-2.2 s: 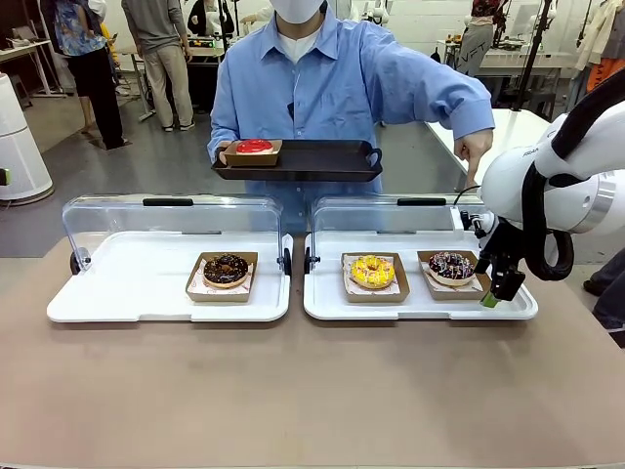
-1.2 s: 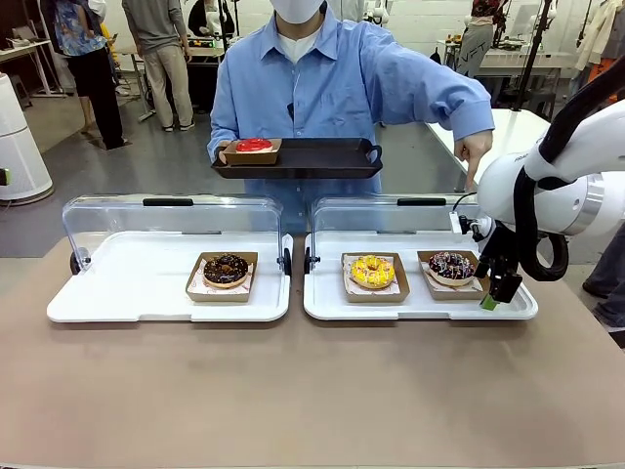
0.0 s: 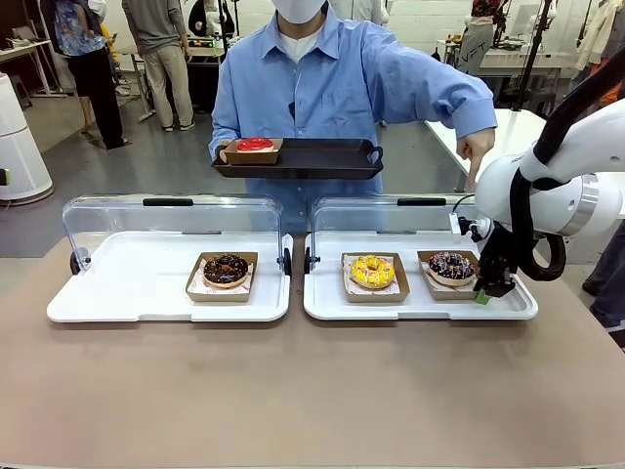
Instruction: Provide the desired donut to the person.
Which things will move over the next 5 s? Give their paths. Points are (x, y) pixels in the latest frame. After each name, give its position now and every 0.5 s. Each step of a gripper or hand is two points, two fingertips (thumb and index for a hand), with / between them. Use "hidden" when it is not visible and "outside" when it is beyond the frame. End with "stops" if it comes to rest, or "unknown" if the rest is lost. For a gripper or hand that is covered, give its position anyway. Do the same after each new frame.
white-drizzled chocolate donut in paper box: (454, 274) (461, 272) (459, 270) (470, 254) (483, 218) (483, 208) (483, 202) (482, 202) (481, 201) (477, 198) (421, 173)
black serving tray: (298, 158) (298, 158) (296, 160) (297, 163) (299, 160) (299, 160) (299, 168) (298, 182) stops
red glazed donut in paper box: (254, 150) (254, 150) (252, 152) (254, 154) (254, 150) (252, 150) (248, 158) (243, 170) stops
hand on the left: (232, 142)/(226, 160) (232, 142)/(226, 160) (232, 143)/(224, 163) (232, 144)/(225, 164) (232, 142)/(225, 162) (227, 142)/(221, 163) (220, 148)/(214, 172) (212, 159)/(206, 184) stops
hand on the right: (463, 158)/(470, 189) (462, 158)/(467, 189) (424, 145)/(431, 155) (375, 146)/(379, 169) (370, 145)/(377, 165) (373, 143)/(381, 163) (377, 148)/(386, 171) (380, 158)/(390, 186) stops
robot's right gripper: (480, 296)/(480, 298) (479, 296)/(479, 296) (478, 292)/(478, 292) (500, 275)/(501, 276) (519, 231)/(519, 231) (520, 219)/(520, 219) (518, 217)/(518, 218) (518, 217)/(518, 218) (518, 217)/(518, 218) (517, 216)/(517, 217) (456, 181)/(456, 182)

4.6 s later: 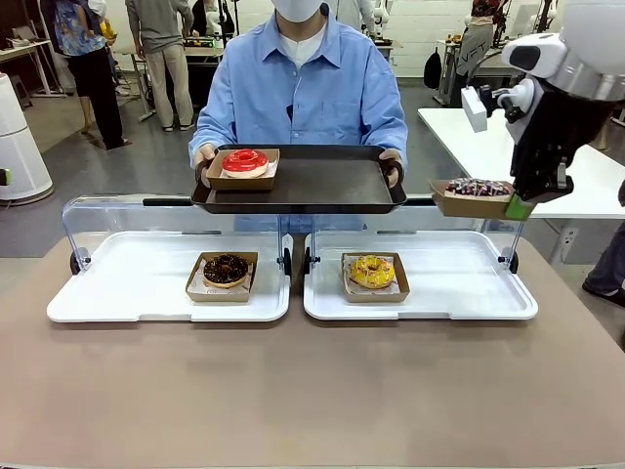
white-drizzled chocolate donut in paper box: (477, 197) (407, 167) (362, 165) (360, 162) (355, 168) (351, 173) (347, 174) (345, 171) (349, 164) (353, 156) (384, 148)
black serving tray: (299, 180) (299, 180) (298, 178) (298, 175) (298, 175) (298, 175) (295, 176) (294, 174) (299, 167) (305, 160) (339, 154)
red glazed donut in paper box: (244, 168) (245, 168) (244, 166) (243, 163) (244, 163) (244, 163) (241, 164) (239, 164) (246, 157) (252, 150) (292, 147)
hand on the left: (213, 156)/(207, 183) (214, 156)/(207, 182) (213, 154)/(207, 180) (212, 152)/(206, 177) (213, 152)/(207, 177) (213, 153)/(207, 177) (209, 154)/(204, 179) (208, 153)/(203, 179) (215, 146)/(210, 171) (222, 139)/(218, 163) (262, 139)/(263, 160)
hand on the right: (381, 156)/(392, 184) (381, 156)/(392, 183) (381, 154)/(392, 181) (381, 152)/(392, 178) (381, 152)/(392, 178) (381, 153)/(391, 178) (378, 153)/(387, 179) (376, 152)/(386, 177) (377, 147)/(389, 170) (379, 141)/(391, 162) (389, 133)/(402, 147)
robot's right gripper: (513, 213)/(513, 214) (438, 179)/(438, 180) (388, 175)/(388, 176) (384, 171)/(384, 171) (380, 173)/(381, 177) (372, 168)/(376, 180) (369, 157)/(380, 183) (370, 155)/(381, 183) (421, 161)/(441, 192) (505, 185)/(531, 219) (507, 188)/(531, 222)

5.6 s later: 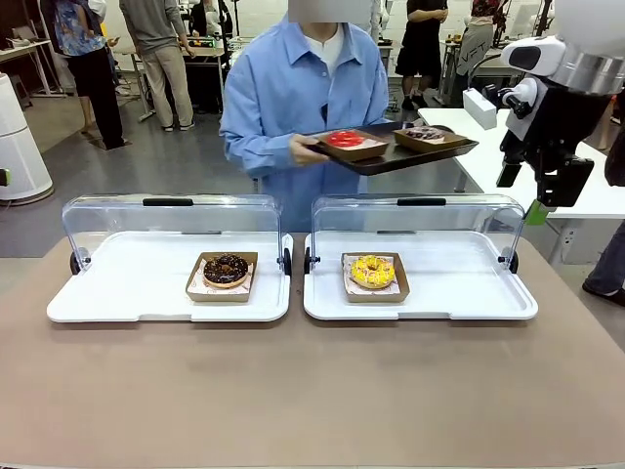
white-drizzled chocolate donut in paper box: (429, 138) (457, 129) (485, 119) (495, 125) (506, 133) (517, 144) (521, 151) stops
black serving tray: (389, 148) (432, 142) (476, 136) (496, 141) (514, 147) (524, 157) (528, 164) stops
red glazed donut in paper box: (351, 145) (408, 142) (466, 140) (494, 147) (518, 155) (530, 166) (535, 173) stops
hand on the left: (318, 142)/(327, 158) (387, 144)/(393, 157) (456, 146)/(459, 155) (495, 152)/(499, 161) (528, 163)/(527, 171) (543, 177)/(542, 187) (546, 185)/(552, 196) (542, 185)/(548, 196) stops
hand on the right: (403, 124)/(417, 127) (422, 119)/(434, 121) (440, 113)/(451, 115) (454, 118)/(463, 122) (468, 124)/(475, 130) (479, 135)/(485, 138) (485, 143)/(491, 143) stops
robot's right gripper: (506, 187)/(531, 222) (506, 187)/(531, 222) (506, 187)/(531, 222) (506, 187)/(531, 222) (519, 174)/(540, 207) (568, 153)/(581, 183) (594, 182)/(615, 214) (614, 177)/outside (610, 173)/outside stops

